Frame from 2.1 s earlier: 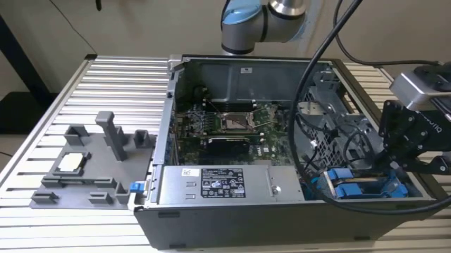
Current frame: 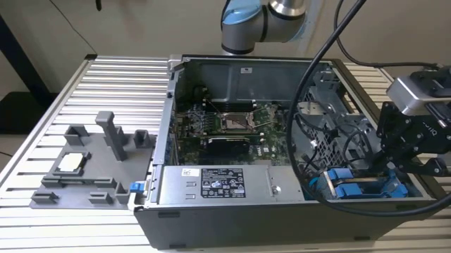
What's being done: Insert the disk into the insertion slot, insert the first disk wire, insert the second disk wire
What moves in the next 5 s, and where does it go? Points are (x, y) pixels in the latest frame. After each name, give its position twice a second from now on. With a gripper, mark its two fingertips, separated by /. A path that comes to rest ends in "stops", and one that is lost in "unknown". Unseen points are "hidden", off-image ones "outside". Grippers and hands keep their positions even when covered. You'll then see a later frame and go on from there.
gripper: (376, 163)/(379, 168) (376, 163)/(379, 168) (374, 165)/(377, 170) (373, 166)/(376, 170) (372, 165)/(376, 172) (375, 161)/(380, 170) (382, 153)/(387, 162) (388, 146)/(394, 156) (390, 144)/(396, 153) (389, 142)/(395, 152) (384, 135)/(389, 144)

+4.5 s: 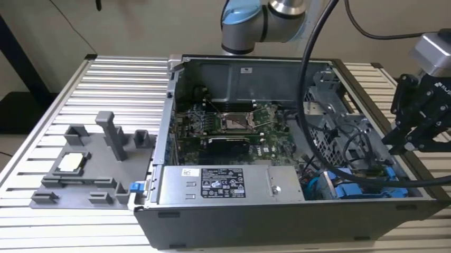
gripper: (389, 142)/(395, 152) (384, 135)/(389, 144) (379, 130)/(385, 138) (370, 128)/(376, 137) (358, 128)/(363, 137) (347, 128)/(351, 137) (343, 127)/(348, 135) (343, 129)/(348, 137) (344, 130)/(349, 138) (340, 128)/(345, 136) (332, 127)/(337, 135)

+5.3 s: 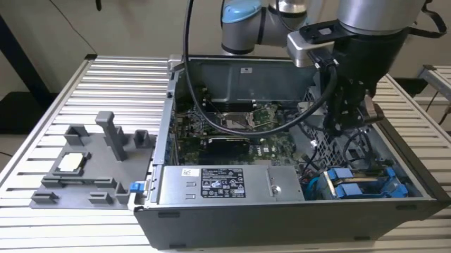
black disk cable: (315, 129) (315, 129) (315, 129) (315, 129) (315, 129) (315, 128) (316, 127) (316, 127) (319, 129) (323, 132) (327, 136)
gripper: (330, 126)/(335, 134) (329, 125)/(333, 133) (328, 126)/(333, 134) (327, 128)/(332, 135) (327, 128)/(332, 135) (327, 128)/(331, 134) (328, 130)/(330, 132) (328, 130)/(330, 132) (330, 131)/(332, 134) (336, 136)/(338, 139) (343, 142)/(344, 144)

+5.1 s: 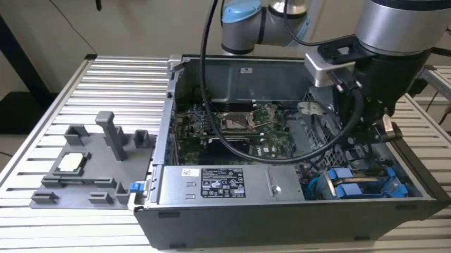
black disk cable: (328, 137) (332, 141) (337, 145) (339, 147) (340, 148) stops
gripper: (344, 143)/(346, 146) (350, 149)/(352, 152) (357, 156)/(359, 159) (362, 161)/(364, 164) (359, 156)/(361, 159) (358, 153)/(360, 157) (360, 155)/(362, 158) (364, 156)/(366, 160) (368, 161)/(371, 164) (371, 167)/(373, 171) (367, 160)/(369, 164)

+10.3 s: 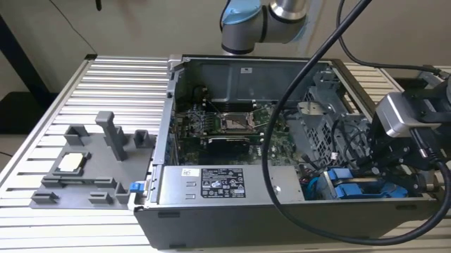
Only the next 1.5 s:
gripper: (363, 166)/(365, 169) (363, 165)/(365, 170) (367, 158)/(370, 166) (374, 150)/(378, 158)

